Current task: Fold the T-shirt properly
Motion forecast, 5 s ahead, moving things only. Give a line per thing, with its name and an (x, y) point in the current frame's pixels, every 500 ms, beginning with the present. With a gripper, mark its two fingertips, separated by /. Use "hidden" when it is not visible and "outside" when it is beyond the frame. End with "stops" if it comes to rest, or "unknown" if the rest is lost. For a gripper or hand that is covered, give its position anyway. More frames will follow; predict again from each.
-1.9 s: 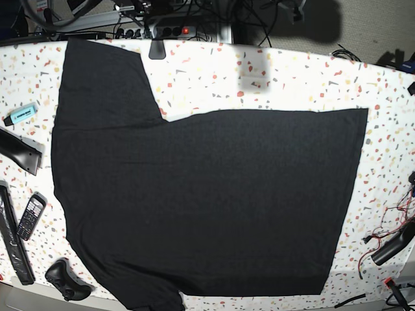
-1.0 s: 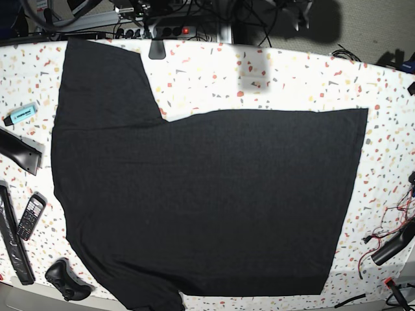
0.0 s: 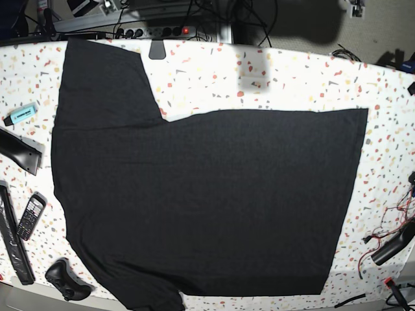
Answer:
robot's left gripper: (344, 8)/(336, 7) (369, 55)/(359, 50) (355, 108)/(345, 96) (353, 126)/(346, 114) (357, 140)/(350, 129) (354, 136)/(349, 125) (343, 130)/(340, 118) (349, 142)/(345, 130) (341, 145)/(337, 133) (337, 140)/(337, 140) (351, 131)/(351, 131)
robot's right gripper: outside (88, 46)/(85, 48) (56, 70)/(52, 72) (52, 69)/(49, 71) (48, 80)/(45, 82) (47, 78)/(43, 80) (46, 77)/(43, 79) (47, 74)/(44, 76) stops

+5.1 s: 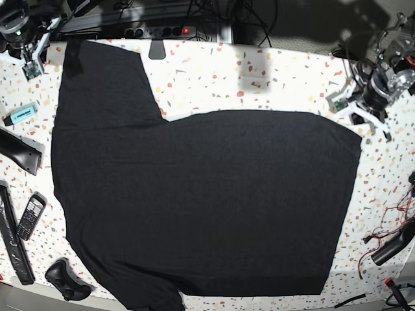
black T-shirt: (193, 189) (193, 189) (193, 189) (193, 189) (193, 190) (193, 190) (193, 191) (193, 192) (193, 192) (191, 179) (193, 153)
robot's left gripper: (349, 125)/(349, 125) (344, 159)/(338, 141) (342, 159)/(339, 140) (337, 137)/(336, 129) (342, 131)/(341, 131) (330, 130)/(329, 129) (329, 133)/(329, 132) (329, 133)/(329, 132) (329, 133)/(329, 132) (333, 110)/(333, 110) (349, 73)/(348, 72)
robot's right gripper: (47, 73)/(44, 75) (47, 73)/(44, 75) (46, 71)/(43, 73) (46, 71)/(43, 73) (61, 56)/(57, 60) (48, 77)/(38, 91) (61, 81)/(55, 95) (86, 88)/(81, 102) (78, 102)/(78, 102) (59, 83)/(59, 83) (51, 44)/(50, 45)

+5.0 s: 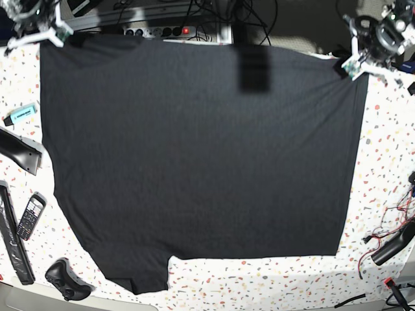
black T-shirt: (193, 153) (195, 144) (193, 170) (193, 181) (193, 183) (193, 183) (193, 183) (189, 158) (187, 138) stops
robot's left gripper: (349, 73)/(348, 72) (353, 84)/(353, 84) (362, 133)/(361, 132) (360, 156)/(359, 156) (361, 157)/(360, 157) (363, 166)/(350, 159) (339, 157)/(339, 157) (330, 124)/(330, 124) (341, 98)/(341, 98) (349, 93)/(349, 93) (374, 171)/(364, 168)
robot's right gripper: (51, 44)/(50, 45) (44, 58)/(43, 58) (49, 115)/(48, 115) (51, 143)/(50, 143) (46, 152)/(45, 152) (53, 151)/(46, 154) (70, 138)/(70, 138) (66, 108)/(66, 108) (39, 84)/(39, 84) (32, 86)/(32, 86) (14, 126)/(12, 127)

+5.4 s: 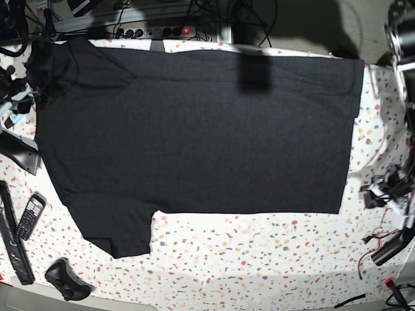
robot's left gripper: (371, 211)/(364, 211) (346, 209)/(338, 210) (331, 208)/(325, 208) (338, 210)/(329, 210) (348, 218)/(339, 219) (334, 203)/(325, 203) (318, 203)/(317, 203) stops
robot's right gripper: (23, 121)/(19, 122) (23, 117)/(20, 118) (23, 117)/(20, 118) (23, 117)/(20, 118) (23, 117)/(20, 118) (24, 116)/(20, 116) (23, 119)/(20, 120) (48, 169)/(36, 172) (48, 223)/(37, 222) (57, 206)/(47, 206) (59, 195)/(49, 195)

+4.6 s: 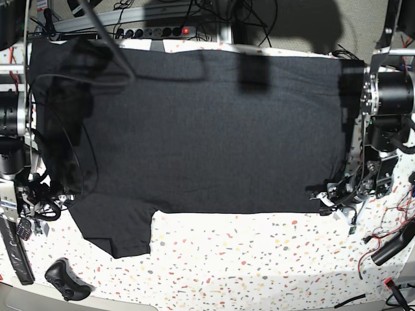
black T-shirt: (188, 136) (187, 138) (186, 140) (185, 142) (186, 130) (187, 119) (185, 108) stops
robot's left gripper: (318, 203)/(317, 203) (318, 200)/(317, 199) (317, 202)/(316, 202) (310, 221)/(309, 221) (338, 199)/(338, 199) (363, 190)/(362, 190) (358, 155)/(357, 155) (365, 148)/(350, 147) stops
robot's right gripper: (62, 200)/(52, 200) (60, 192)/(49, 192) (58, 187)/(58, 187) (61, 210)/(61, 210) (57, 196)/(56, 196) (38, 176)/(37, 176) (23, 146)/(22, 146) (36, 153)/(25, 153) (82, 200)/(71, 201) (92, 184)/(81, 186) (91, 180)/(85, 182)

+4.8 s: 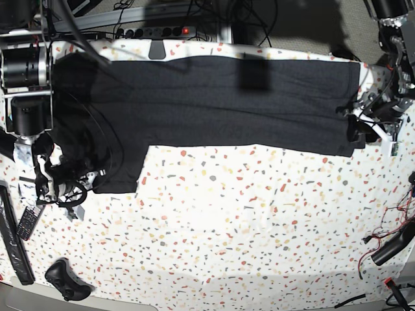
black T-shirt: (185, 108) (185, 108) (189, 107) (193, 105) (195, 104) (195, 104) (195, 104) (195, 104) (195, 104) (204, 106) (215, 110)
robot's left gripper: (364, 149)/(350, 148) (364, 149)/(350, 148) (364, 149)/(350, 148) (364, 149)/(350, 148) (364, 149)/(350, 148) (364, 148)/(350, 146) (364, 137)/(351, 137) (355, 119)/(347, 120) (342, 124)/(334, 126) (349, 128)/(348, 128) (363, 152)/(362, 152)
robot's right gripper: (92, 179)/(84, 181) (86, 188)/(86, 188) (97, 180)/(96, 180) (131, 119)/(131, 120) (151, 82)/(151, 83) (158, 77)/(151, 86) (159, 80)/(153, 89) stops

